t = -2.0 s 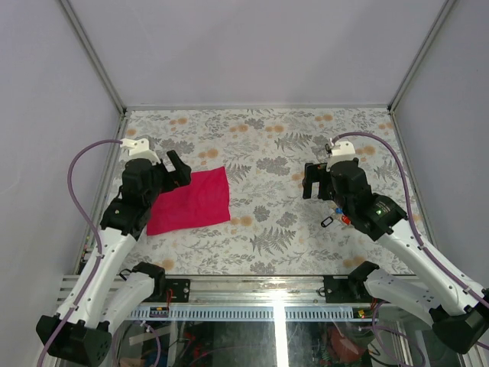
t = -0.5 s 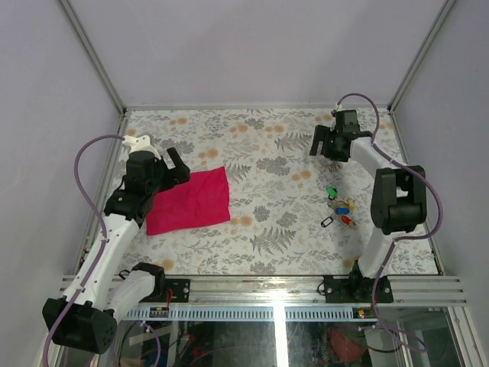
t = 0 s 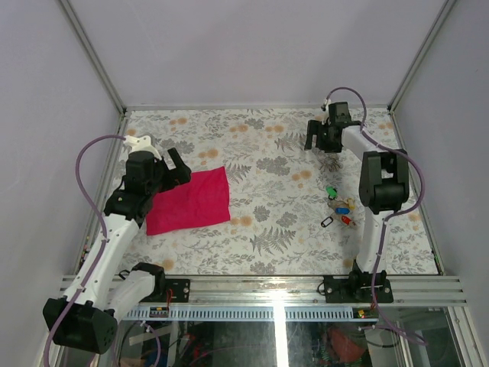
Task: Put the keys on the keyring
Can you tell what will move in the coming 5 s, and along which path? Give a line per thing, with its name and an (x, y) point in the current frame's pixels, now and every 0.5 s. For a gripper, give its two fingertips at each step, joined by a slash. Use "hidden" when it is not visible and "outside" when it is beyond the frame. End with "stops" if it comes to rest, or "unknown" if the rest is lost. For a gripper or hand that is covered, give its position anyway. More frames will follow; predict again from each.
large metal keyring with clips: (329, 161) (329, 161) (327, 161) (318, 161) hidden (270, 227) stops
robot's right gripper: (306, 149)/(325, 151) (304, 152)/(323, 153) (300, 154)/(318, 155) (279, 173)/(296, 170) (256, 215)/(272, 207) (259, 224)/(277, 215) (279, 208)/(291, 207) (282, 212)/(288, 213) (280, 214)/(285, 215) (279, 215)/(282, 216) (277, 213)/(280, 213)

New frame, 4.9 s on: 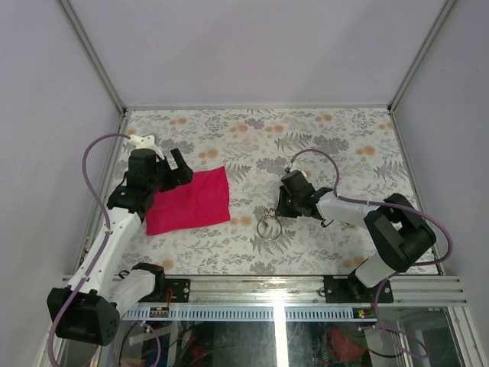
large metal keyring with clips: (270, 227) (273, 228) (280, 217) (279, 202) (279, 189) (281, 176) (282, 166) (282, 170) (280, 170) stops
robot's left gripper: (167, 179)/(192, 171) (167, 179)/(192, 171) (167, 174)/(191, 165) (189, 156)/(208, 154) (236, 160)/(248, 176) (257, 151)/(272, 169) (274, 154)/(287, 169) (279, 154)/(288, 163) (282, 155)/(288, 161) (285, 157)/(286, 158) (285, 165)/(286, 166)
robot's right gripper: (277, 213)/(280, 213) (279, 213)/(279, 213) (280, 202)/(280, 202) (280, 185)/(280, 185) (278, 171)/(278, 171) (284, 155)/(284, 155) (285, 154)/(285, 154) (285, 154)/(285, 154) (287, 154)/(287, 154) (291, 159)/(294, 155) (296, 153)/(304, 148)

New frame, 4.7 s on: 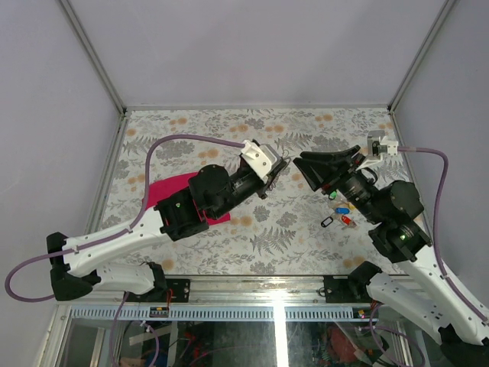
large metal keyring with clips: (278, 169) (277, 173) (276, 176) (279, 180) (278, 180) (273, 180) (264, 184) (262, 189) (264, 191) stops
robot's left gripper: (285, 159)/(285, 160) (285, 168)/(286, 169) (285, 171)/(286, 172) (284, 170)/(286, 172) (283, 164)/(287, 170) (286, 169)/(287, 171) (269, 175)/(270, 176) (269, 176)/(269, 178) (273, 179)/(273, 181) stops
robot's right gripper: (295, 157)/(302, 152) (293, 151)/(300, 148) (284, 158)/(287, 156) (283, 159)/(283, 159) (281, 160)/(281, 160) (283, 162)/(285, 160) (302, 169)/(308, 162) (299, 176)/(307, 169) (279, 178)/(288, 169) (273, 178)/(278, 173) (272, 176)/(272, 176)

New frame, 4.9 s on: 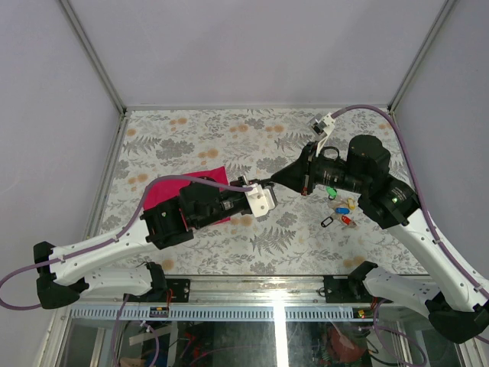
robot's left gripper: (274, 182)/(274, 183) (273, 181)/(274, 183) (273, 180)/(273, 182) (272, 179)/(273, 181) (271, 177)/(273, 181) (270, 176)/(271, 180) (270, 175)/(272, 179) (270, 176)/(271, 178) (264, 174)/(265, 176) (263, 177)/(264, 179) (264, 180)/(265, 182)
robot's right gripper: (272, 176)/(272, 176) (270, 178)/(273, 175) (270, 178)/(272, 176) (271, 177)/(271, 177) (271, 177)/(271, 177) (273, 175)/(273, 175) (271, 175)/(271, 175) (271, 174)/(271, 174) (278, 176)/(284, 171) (280, 180)/(287, 173) (267, 181)/(273, 176)

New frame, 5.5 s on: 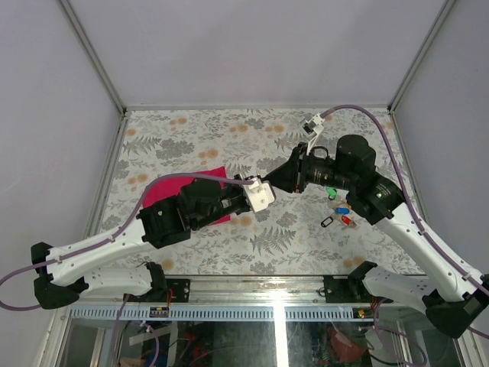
robot's right gripper: (263, 178)/(265, 176) (264, 178)/(264, 178) (263, 178)/(263, 178) (260, 179)/(260, 179) (259, 179)/(259, 179) (259, 180)/(260, 180) (288, 173)/(299, 168) (314, 190)/(328, 190) (340, 197)/(351, 203) (348, 203)/(359, 211) (344, 203)/(353, 209)

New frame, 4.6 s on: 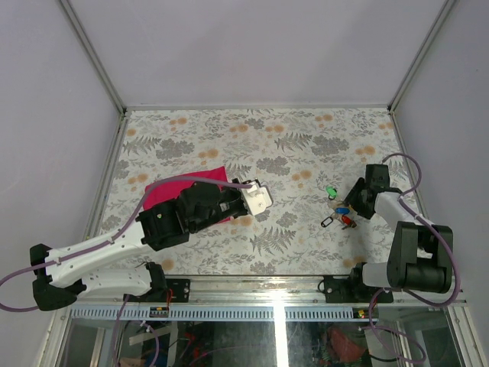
large metal keyring with clips: (261, 193) (261, 193) (261, 193) (262, 193) (263, 193) (263, 195) (263, 197) (263, 198) (262, 197) (259, 193) (249, 186)
key with blue tag: (341, 210) (340, 210) (340, 210) (342, 207) (336, 203) (315, 193) (291, 181) (273, 176) (267, 181) (269, 191) (281, 212)
robot's left gripper: (261, 185)/(262, 188) (261, 185)/(262, 188) (261, 186)/(262, 188) (262, 186)/(263, 188) (262, 186)/(263, 189) (266, 191)/(267, 193) (266, 194)/(267, 197) (266, 196)/(267, 198) (263, 192)/(264, 194) (262, 191)/(263, 193) (255, 184)/(257, 186)
robot's right gripper: (347, 205)/(359, 213) (342, 203)/(350, 209) (343, 209)/(349, 212) (346, 211)/(346, 211) (343, 203)/(343, 203) (322, 181)/(322, 181) (291, 174)/(291, 174) (271, 166)/(271, 166) (265, 175)/(265, 175) (273, 174)/(273, 174) (298, 202)/(298, 202)

